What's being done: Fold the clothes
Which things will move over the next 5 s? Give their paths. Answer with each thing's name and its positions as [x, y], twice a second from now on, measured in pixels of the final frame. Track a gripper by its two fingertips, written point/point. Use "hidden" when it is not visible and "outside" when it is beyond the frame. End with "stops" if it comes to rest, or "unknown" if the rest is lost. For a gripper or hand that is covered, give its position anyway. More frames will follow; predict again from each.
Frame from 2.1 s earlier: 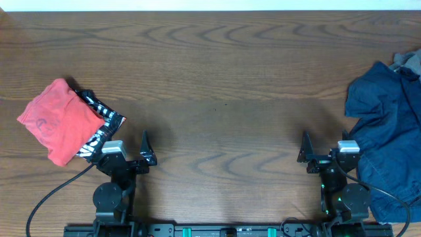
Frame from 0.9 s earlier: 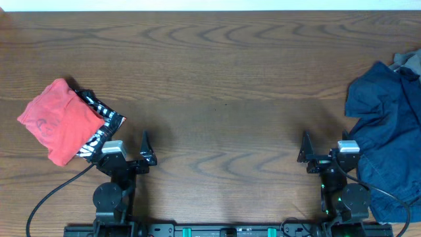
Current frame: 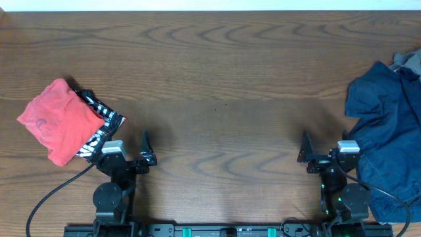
navy blue shorts: [391, 128] [391, 128] [391, 128] [391, 128] [391, 128] [391, 128] [391, 128] [391, 126] [363, 121] [334, 113] [329, 112]
robot's left gripper: [111, 137]/[144, 134] [111, 137]/[144, 134] [111, 137]/[144, 134] [116, 146]/[148, 142] [111, 138]/[145, 133] [114, 139]/[147, 134] [114, 140]/[147, 135] [114, 141]/[147, 135] [114, 141]/[147, 135] [115, 141]/[147, 135] [131, 141]/[159, 131]
robot's right gripper: [305, 132]/[341, 131] [305, 132]/[341, 131] [303, 132]/[339, 131] [303, 133]/[338, 133] [326, 108]/[361, 114] [333, 98]/[364, 104] [358, 106]/[372, 110] [371, 72]/[371, 72] [310, 49]/[310, 49] [250, 65]/[281, 57] [338, 95]/[377, 106]

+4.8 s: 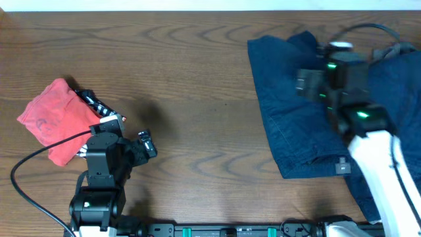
navy blue shorts: [329, 112] [329, 112] [329, 112] [329, 112] [329, 112] [328, 112] [293, 107] [268, 103] [249, 100] [229, 97] [220, 107]
robot's left gripper: [119, 140]/[149, 131] [158, 146]/[182, 135] [217, 150]/[240, 144] [256, 162]/[276, 153] [279, 165]/[300, 157] [288, 168]/[289, 168] [221, 127]/[222, 127] [143, 110]/[160, 95] [185, 160]/[206, 146] [224, 167]/[237, 160] [219, 170]/[220, 170]
robot's right gripper: [306, 76]/[344, 78] [356, 108]/[393, 125] [354, 109]/[391, 126] [352, 109]/[388, 126] [351, 109]/[387, 125] [351, 109]/[387, 125] [351, 109]/[386, 125] [350, 109]/[386, 125] [348, 109]/[384, 125] stops

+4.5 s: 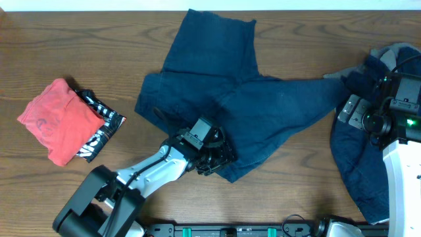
navy blue shorts: [229, 97] [220, 107] [210, 117] [206, 127] [206, 126] [205, 119] stops
robot's left gripper: [224, 167]/[237, 160] [219, 170]/[220, 170] [178, 175]/[179, 174] [172, 190]/[173, 189] [171, 186]/[172, 186] [173, 183]/[173, 183] [172, 185]/[173, 184] [172, 184]/[173, 183] [161, 194]/[184, 178] [171, 209]/[196, 188] [178, 206]/[196, 188]
robot's right gripper: [348, 109]/[384, 125] [349, 111]/[381, 126] [319, 133]/[346, 148] [295, 151]/[317, 166] [303, 156]/[303, 156] [311, 120]/[312, 120] [308, 156]/[315, 161] [295, 162]/[307, 172] [300, 161]/[300, 161] [301, 153]/[301, 153] [301, 155]/[301, 155]

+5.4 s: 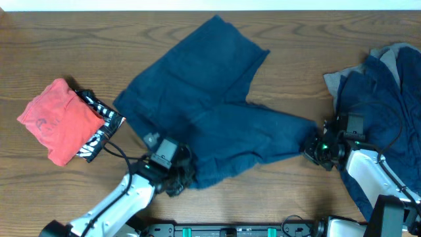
navy blue shorts: [206, 107] [203, 106] [202, 105] [202, 105] [203, 105] [207, 105] [215, 105] [219, 98] [210, 105] [207, 107] [207, 107]
robot's left gripper: [192, 175]/[192, 175] [176, 170]/[190, 150] [160, 177]/[177, 155] [163, 200]/[178, 173] [182, 187]/[188, 179] [194, 180]/[195, 179] [209, 194]/[209, 194] [189, 164]/[190, 164] [156, 150]/[156, 150] [162, 156]/[163, 156] [162, 157]/[163, 157]
robot's right gripper: [301, 148]/[301, 148] [299, 140]/[299, 140] [299, 142]/[299, 142] [300, 142]/[300, 142] [300, 144]/[300, 144] [308, 134]/[308, 134] [332, 100]/[332, 100] [335, 88]/[335, 88] [339, 70]/[339, 70] [324, 87]/[334, 89] [275, 91]/[290, 96]

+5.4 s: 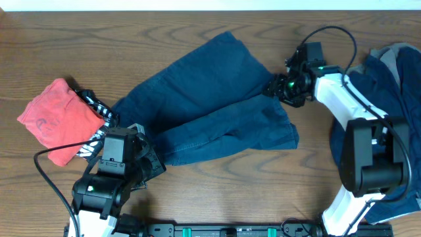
navy blue shorts: [207, 107] [206, 102] [202, 94] [197, 90] [191, 88] [186, 89] [185, 89] [196, 93] [220, 99] [231, 100] [232, 101]
robot's left gripper: [161, 158]/[162, 158] [160, 158]/[161, 158] [153, 139]/[154, 139] [143, 123]/[144, 123] [120, 113]/[128, 104] [113, 112]/[132, 90] [130, 138]/[151, 118] [131, 144]/[152, 123] [134, 138]/[156, 120] [144, 122]/[165, 108] [167, 119]/[170, 117]
robot's right gripper: [265, 92]/[279, 99] [271, 91]/[271, 91] [282, 36]/[282, 36] [261, 25]/[261, 25] [230, 26]/[239, 24] [241, 54]/[258, 53] [247, 72]/[265, 72] [265, 81]/[265, 81] [308, 108]/[310, 108] [305, 91]/[330, 96] [300, 86]/[323, 91]

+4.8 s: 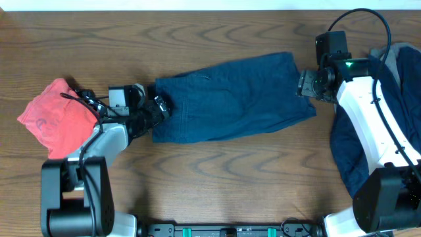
navy blue shorts: [231, 100] [235, 103] [220, 118] [218, 123] [216, 127] [217, 130] [224, 131] [232, 131] [237, 132] stops
robot's left gripper: [154, 119]/[172, 107] [169, 130]/[170, 129] [161, 134]/[161, 133] [164, 126]/[165, 126] [164, 124]/[165, 124] [166, 123]/[166, 123] [199, 116]/[200, 116] [235, 117]/[236, 117] [215, 95]/[225, 92] [194, 89]/[205, 85] [197, 89]/[208, 85]
robot's right gripper: [303, 89]/[329, 94] [299, 86]/[299, 86] [243, 114]/[243, 114] [197, 158]/[197, 158] [214, 145]/[214, 145] [264, 128]/[264, 128] [268, 141]/[268, 141] [268, 141]/[268, 141] [281, 126]/[281, 126] [259, 118]/[264, 118] [263, 137]/[276, 137]

